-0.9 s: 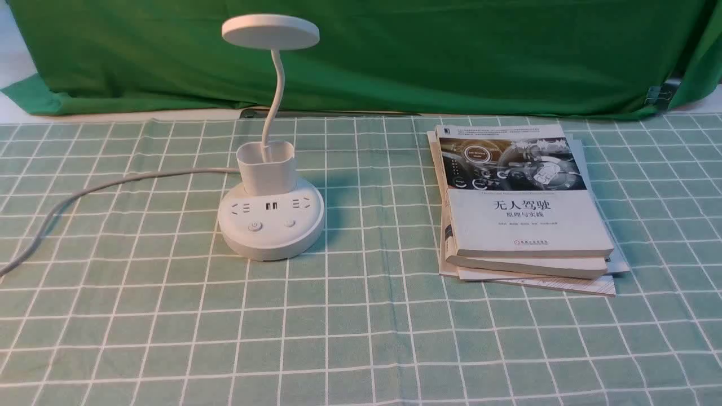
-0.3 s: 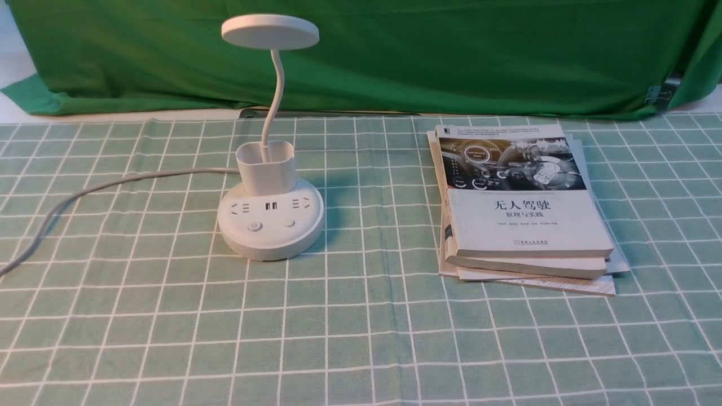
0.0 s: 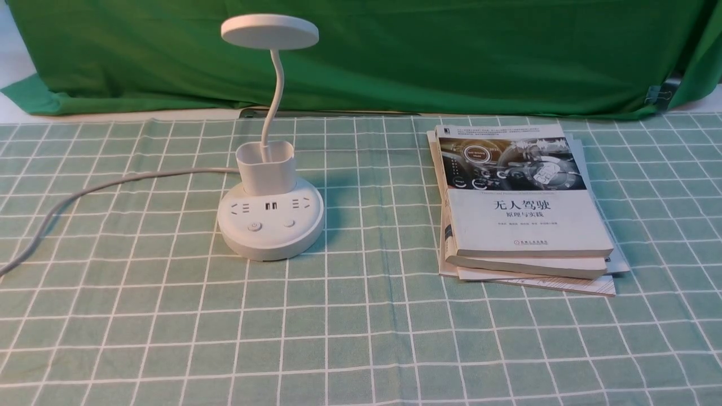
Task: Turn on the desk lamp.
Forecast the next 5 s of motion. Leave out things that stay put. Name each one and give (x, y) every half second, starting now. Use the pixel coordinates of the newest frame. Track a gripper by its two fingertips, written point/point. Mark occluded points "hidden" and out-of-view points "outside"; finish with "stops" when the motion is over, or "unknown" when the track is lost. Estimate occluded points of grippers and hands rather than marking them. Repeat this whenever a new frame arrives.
robot's left gripper: outside outside outside outside (194, 225)/(194, 225) (302, 207)/(302, 207) (306, 206)/(306, 206) (307, 213)/(307, 213) (307, 209)/(307, 209) (308, 213)/(308, 213) (310, 204)/(311, 204)

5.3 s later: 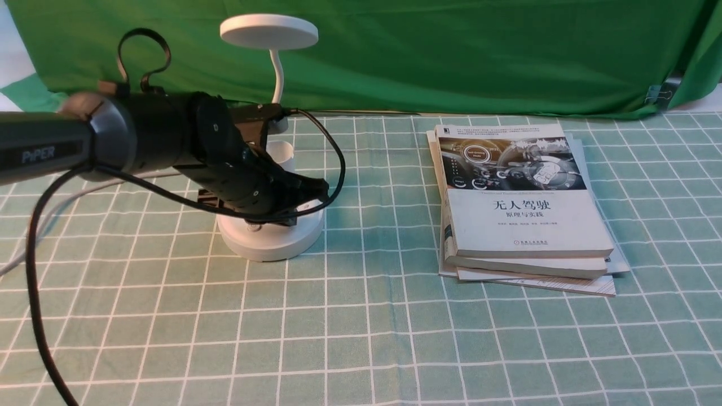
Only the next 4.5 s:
robot's left gripper: (308, 215)/(308, 215) (307, 221)/(307, 221) (307, 227)/(307, 227) (303, 211)/(303, 211) (257, 273)/(257, 273) (94, 246)/(94, 246) (59, 287)/(59, 287) (7, 337)/(8, 337) (18, 369)/(18, 369) (18, 370)/(18, 370)

